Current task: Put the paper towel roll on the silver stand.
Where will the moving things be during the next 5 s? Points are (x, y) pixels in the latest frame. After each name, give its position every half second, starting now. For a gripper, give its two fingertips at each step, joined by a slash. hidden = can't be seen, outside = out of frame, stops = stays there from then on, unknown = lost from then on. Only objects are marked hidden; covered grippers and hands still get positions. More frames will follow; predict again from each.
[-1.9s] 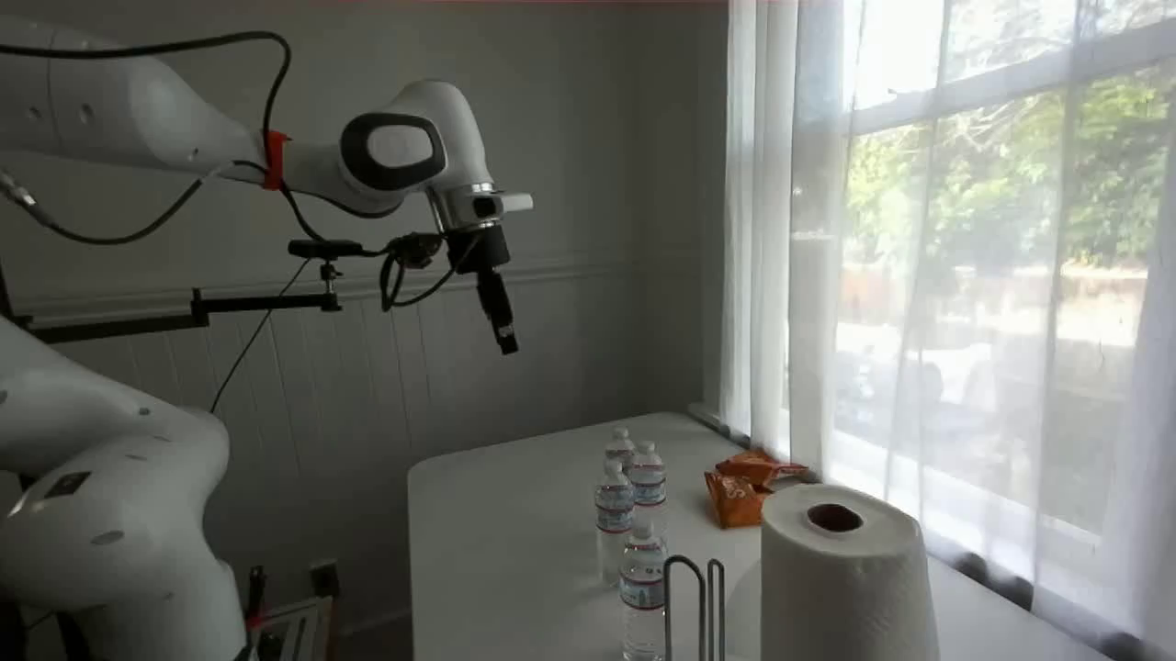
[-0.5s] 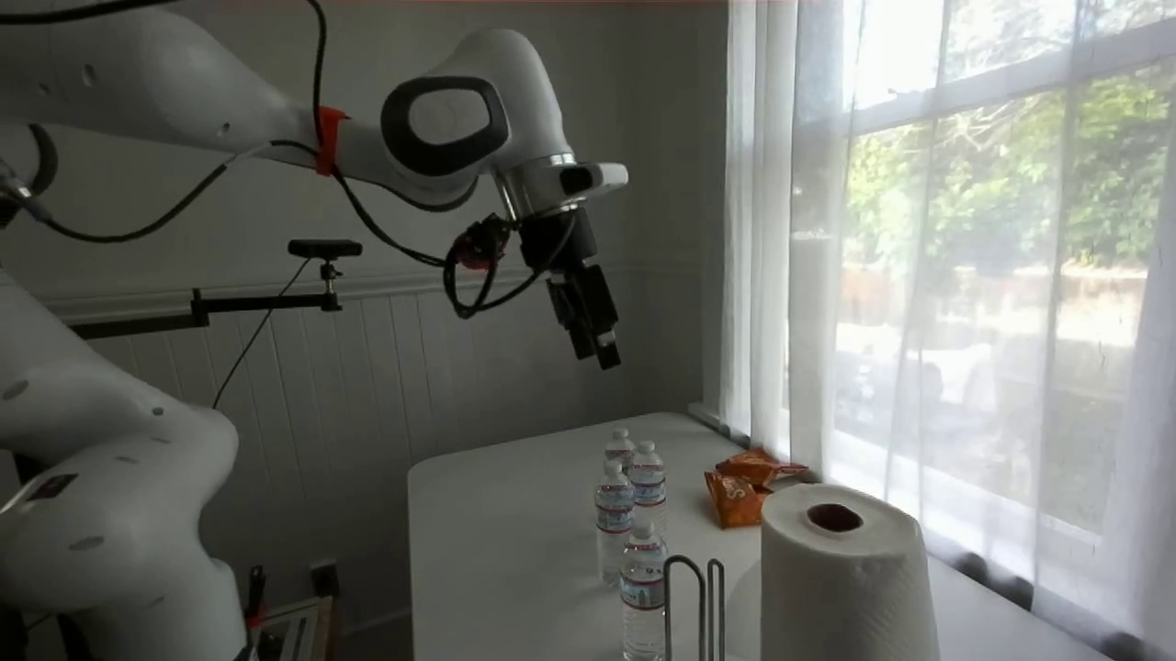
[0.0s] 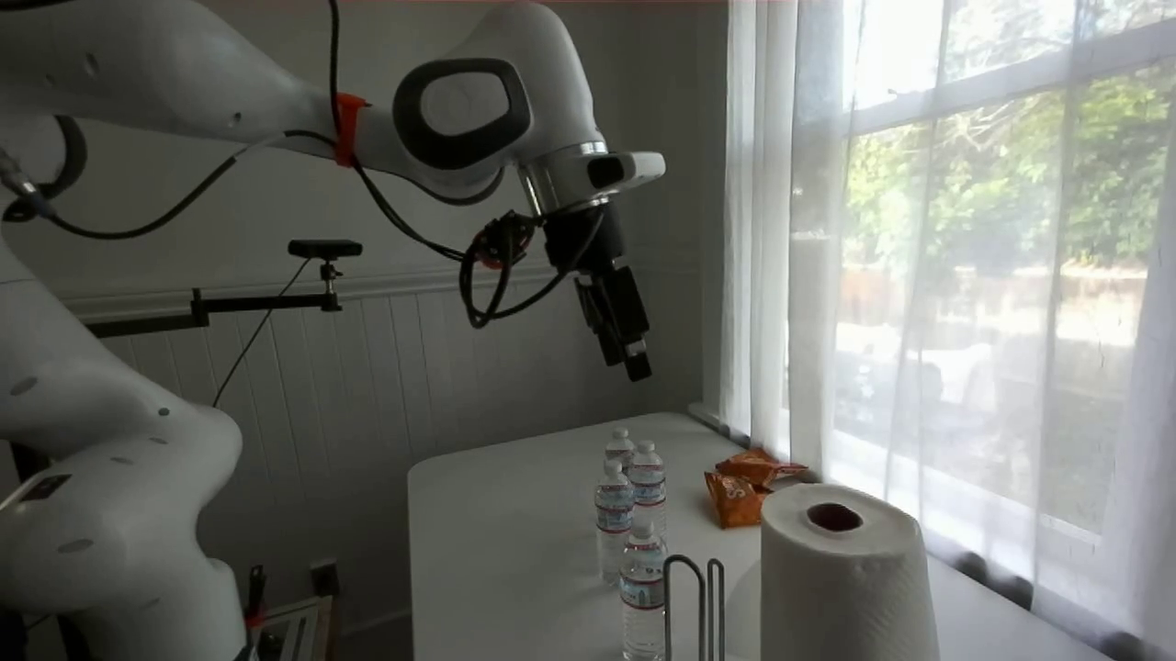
gripper: (643, 378)/(620, 365) (654, 423)/(634, 400) (727, 492)/(701, 451) (794, 528)/(764, 479) (836, 551)/(802, 498) (850, 562)/(818, 504) (853, 585)/(829, 532) (855, 581)/(831, 527) (851, 575)/(827, 507) (843, 590)/(827, 539) (845, 553)/(840, 538)

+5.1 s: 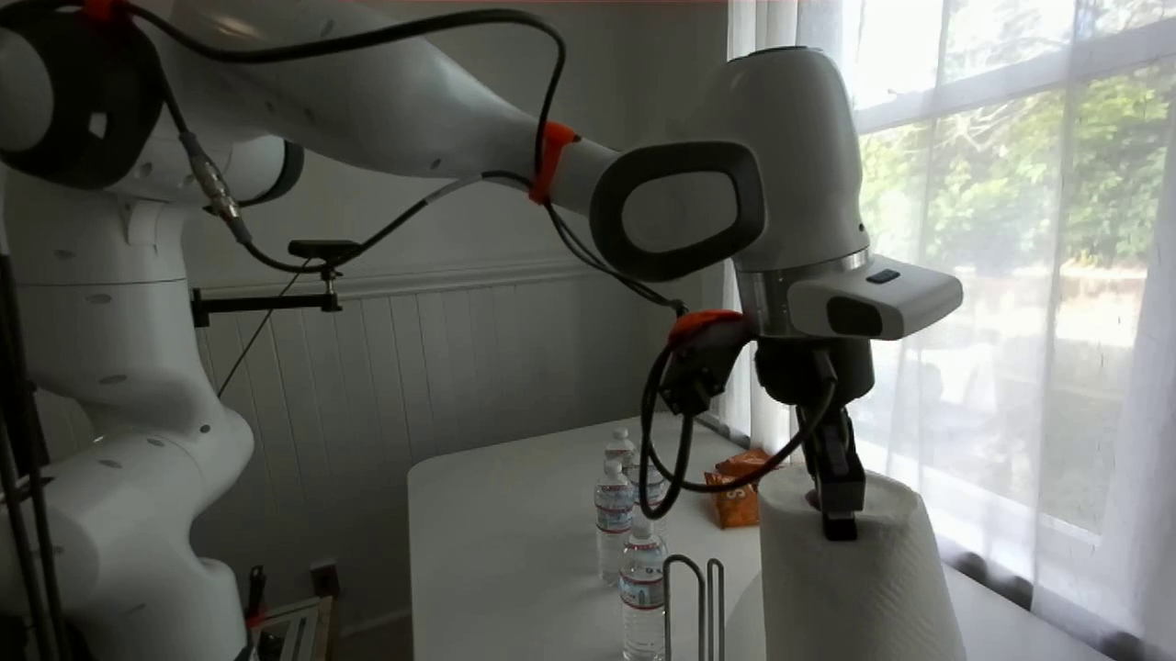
white paper towel roll: (856, 602) (859, 545) (853, 454) (827, 385) (776, 383) (760, 378) (757, 371) (759, 371) (764, 377) (767, 391) (768, 407)
gripper: (843, 541)/(839, 528) (818, 425)/(815, 418) (781, 282)/(777, 278) (747, 188)/(744, 188) (693, 172)/(691, 172) (677, 153)/(675, 154) (665, 116)/(662, 118) (664, 109)/(660, 112) (664, 108)/(661, 111) (717, 169)/(711, 169) (717, 225)/(712, 224)

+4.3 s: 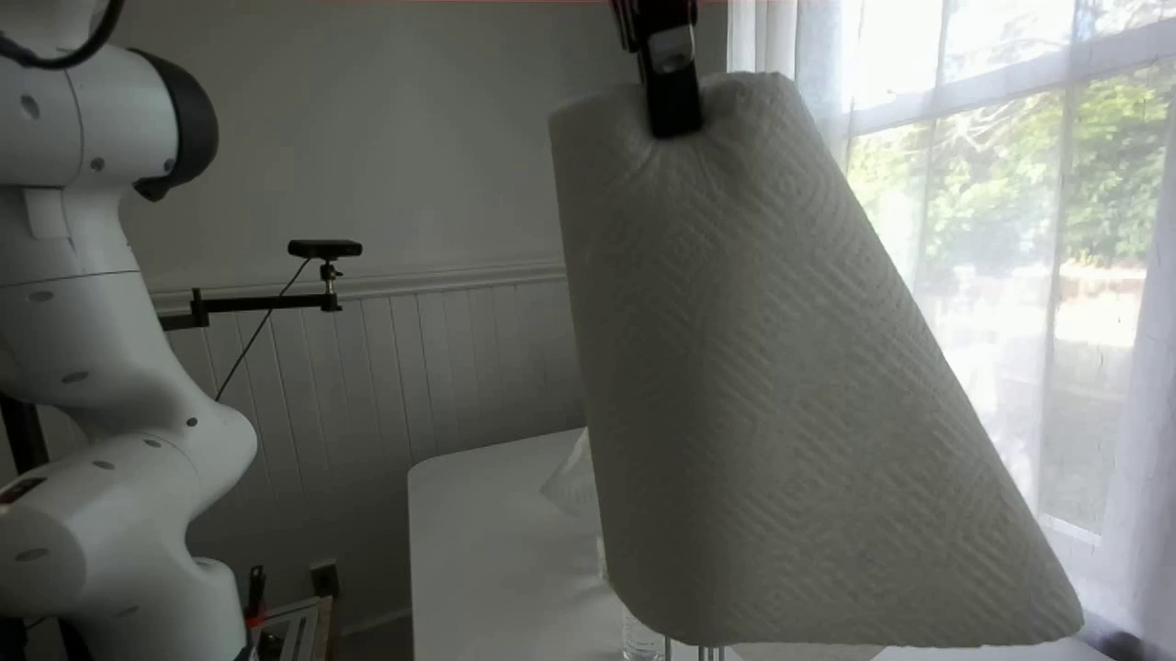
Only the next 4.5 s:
white paper towel roll: (766, 384) (768, 400) (769, 415) (767, 425) (751, 414) (761, 413) (763, 431) (740, 482) (708, 551) (676, 620)
gripper: (680, 131)/(676, 133) (722, 205)/(717, 204) (710, 227)/(706, 226) (696, 207)/(692, 207) (681, 192)/(678, 192) (688, 220)/(684, 219) (700, 240)/(695, 238) (694, 266)/(690, 263) (714, 295)/(702, 286) (730, 280)/(696, 262)

